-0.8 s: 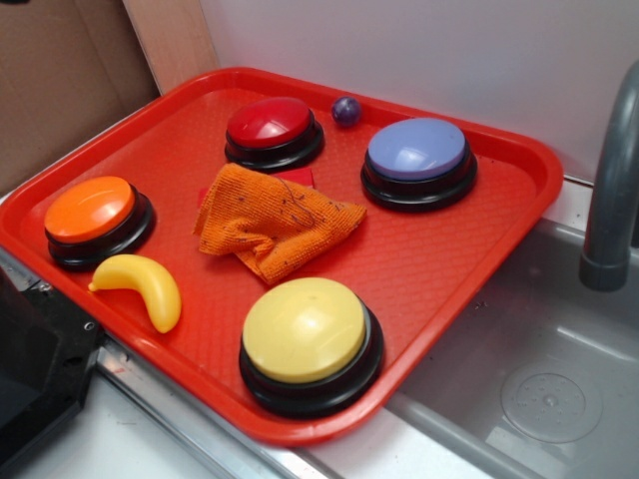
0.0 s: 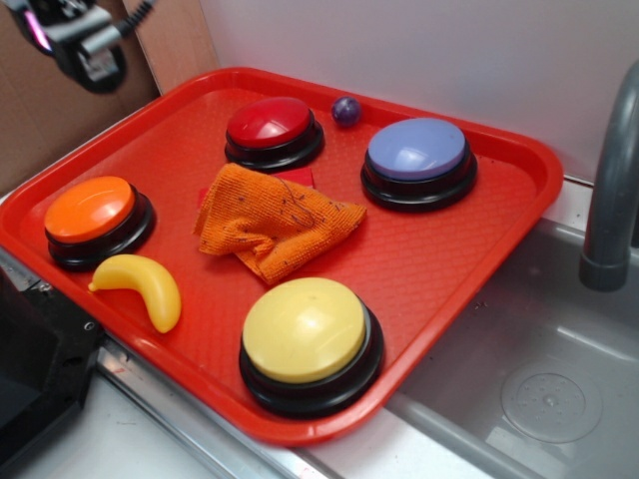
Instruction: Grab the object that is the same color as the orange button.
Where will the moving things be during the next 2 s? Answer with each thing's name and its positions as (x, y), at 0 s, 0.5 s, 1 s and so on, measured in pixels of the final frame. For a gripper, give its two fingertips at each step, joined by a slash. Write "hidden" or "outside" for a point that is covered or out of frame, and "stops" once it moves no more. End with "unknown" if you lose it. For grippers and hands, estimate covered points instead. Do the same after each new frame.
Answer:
orange cloth: (274, 222) (274, 223) (279, 228) (276, 213) (245, 145)
robot's right gripper: (72, 54)/(111, 78) (197, 132)/(217, 172) (259, 189)/(264, 231) (268, 206)/(273, 231) (226, 154)/(239, 165)

